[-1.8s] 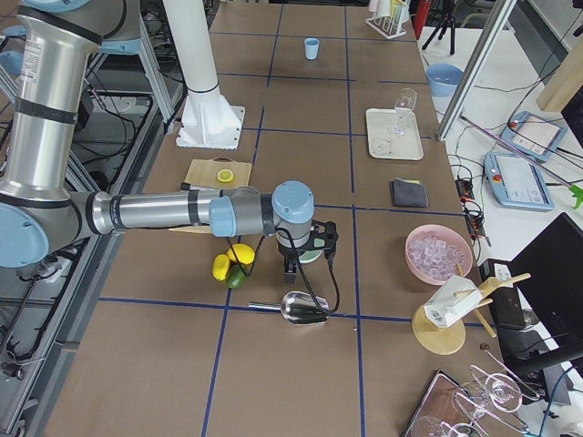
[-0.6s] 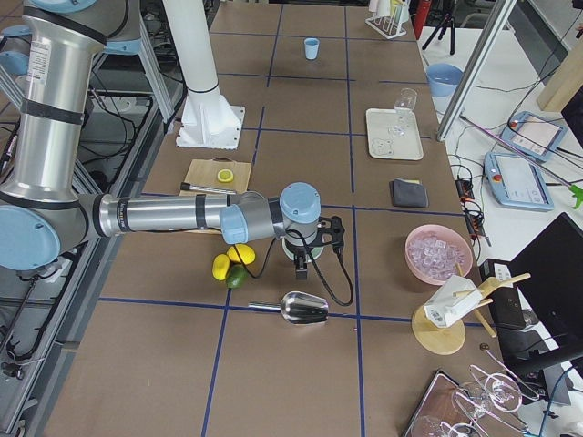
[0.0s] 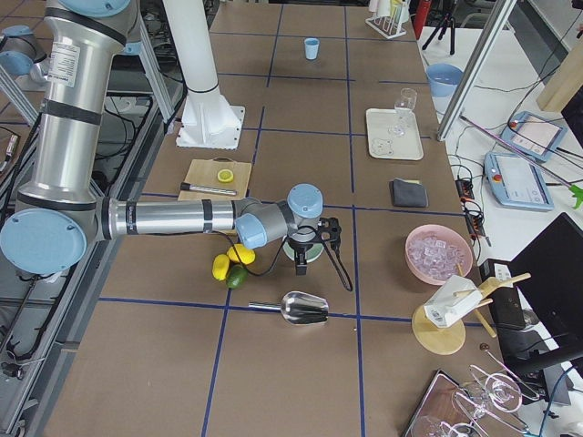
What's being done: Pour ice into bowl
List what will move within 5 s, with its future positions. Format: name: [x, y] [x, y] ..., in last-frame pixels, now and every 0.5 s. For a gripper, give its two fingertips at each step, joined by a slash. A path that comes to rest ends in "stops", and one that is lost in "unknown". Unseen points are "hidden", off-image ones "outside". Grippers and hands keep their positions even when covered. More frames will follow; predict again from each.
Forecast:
pale green bowl: [303, 247] [303, 247] [304, 244] [306, 234] [307, 179] [308, 133] [307, 123] [306, 113] stops
robot's left gripper: outside outside outside outside outside outside outside/[324, 3] [330, 6]/[319, 10] [333, 6]/[323, 12] [329, 11]/[320, 17] [322, 18]/[316, 24]
robot's right gripper: [298, 243]/[300, 270] [303, 247]/[302, 272] [304, 251]/[303, 270] [305, 247]/[305, 248] [308, 186]/[307, 187] [300, 135]/[300, 136] [292, 119]/[292, 120] [297, 119]/[296, 120] [300, 117]/[299, 118] [307, 102]/[300, 112] [311, 93]/[299, 109]

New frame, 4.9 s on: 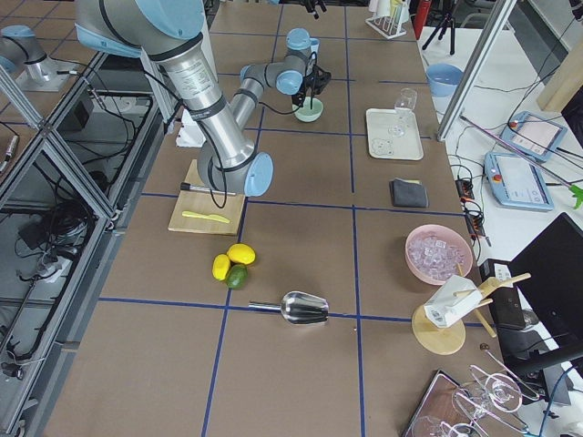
robot's left gripper: [324, 14]/[317, 21] [317, 25]/[311, 31] [311, 30]/[306, 37] [305, 36]/[302, 43] [304, 42]/[302, 48] [308, 47]/[306, 54] [310, 46]/[309, 54] [311, 46]/[310, 54] [314, 44]/[313, 53] [315, 46]/[314, 55] [317, 48]/[316, 55]
robot's right gripper: [312, 92]/[301, 107] [308, 98]/[296, 113] [305, 99]/[293, 115] [304, 99]/[293, 115] [304, 99]/[292, 115] stops

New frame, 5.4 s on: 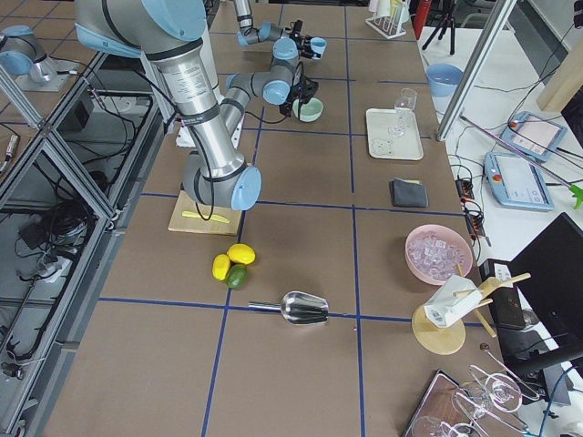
light blue cup: [317, 48] [318, 58] [320, 68] [320, 76] [317, 78] [313, 81] [311, 83] [311, 83] [311, 77] [317, 67] [320, 55]
robot's left gripper: [323, 49]/[321, 57] [331, 56]/[326, 65] [333, 71]/[327, 82] [330, 75]/[323, 88] [328, 77]/[321, 89] [324, 79]/[317, 87] [320, 82]/[314, 87] [321, 80]/[315, 85] [320, 74]/[313, 85] [322, 69]/[317, 81] [322, 58]/[321, 67]
robot's right gripper: [300, 100]/[289, 115] [300, 98]/[289, 114] [301, 100]/[289, 116] [303, 103]/[291, 119] [303, 105]/[291, 121] [303, 106]/[291, 122] [303, 111]/[291, 126] [302, 113]/[290, 128] [303, 113]/[291, 129] [304, 114]/[293, 130] [307, 113]/[296, 129]

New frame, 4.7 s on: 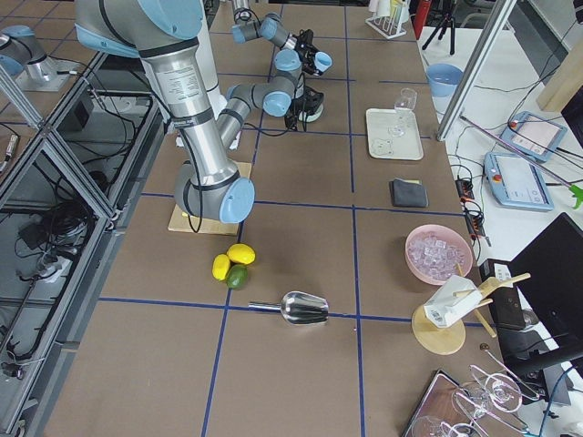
light blue cup: [322, 62] [319, 49] [317, 45] [315, 46] [313, 48] [310, 50] stops
robot's left gripper: [324, 65]/[322, 76] [321, 52]/[320, 59] [323, 43]/[323, 49] [319, 45]/[320, 51] [317, 48]/[317, 54] [314, 51]/[314, 58] [310, 50]/[307, 60] [301, 48]/[295, 59] [299, 39]/[289, 49] [306, 22]/[295, 33] [306, 17]/[295, 28]
robot's right gripper: [306, 113]/[295, 130] [307, 113]/[297, 130] [307, 114]/[297, 131] [302, 116]/[292, 133] [299, 115]/[290, 132] [300, 113]/[291, 130] [301, 110]/[291, 127] [298, 108]/[288, 125] [292, 101]/[281, 118] [298, 106]/[288, 121] [307, 112]/[298, 126]

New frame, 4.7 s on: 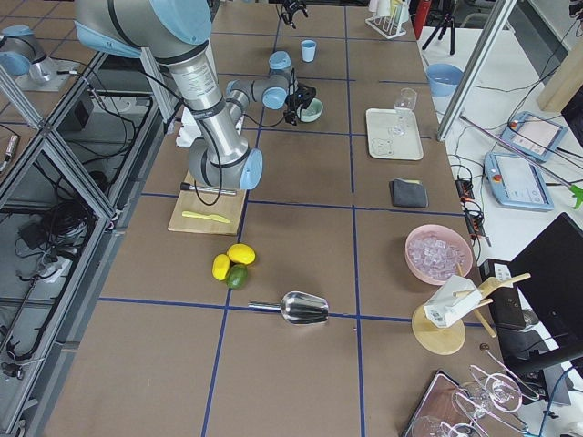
pale green bowl: [309, 109] [309, 109] [310, 110] [308, 148] [306, 185] [306, 207] [307, 217] hidden hidden hidden hidden
robot's left gripper: [306, 19]/[295, 29] [306, 17]/[295, 27] [307, 17]/[296, 27] [306, 17]/[295, 27] [304, 12]/[292, 21] [305, 5]/[294, 15] [305, 5]/[294, 15] [306, 5]/[295, 15] [305, 5]/[294, 14] [307, 4]/[298, 10] outside/[303, 2]
robot's right gripper: [303, 109]/[294, 124] [307, 114]/[301, 124] [308, 120]/[307, 121] [322, 150]/[321, 150] [309, 206]/[308, 207] [303, 233]/[302, 234] [308, 235]/[308, 237] [309, 229]/[307, 241] [316, 236]/[310, 263] [312, 268]/[312, 298] [303, 269]/[305, 301]

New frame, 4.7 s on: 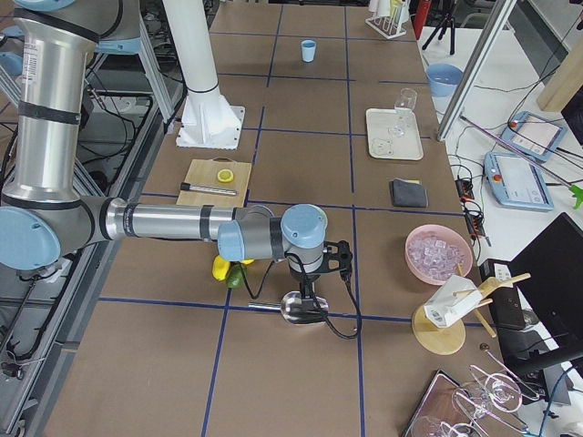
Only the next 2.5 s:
robot's left gripper: [309, 1]/[301, 7] outside outside outside outside outside
robot's right gripper: [308, 271]/[309, 302] [300, 268]/[301, 300] [295, 267]/[296, 299] [294, 260]/[296, 291] [293, 256]/[297, 286] [299, 253]/[304, 283]

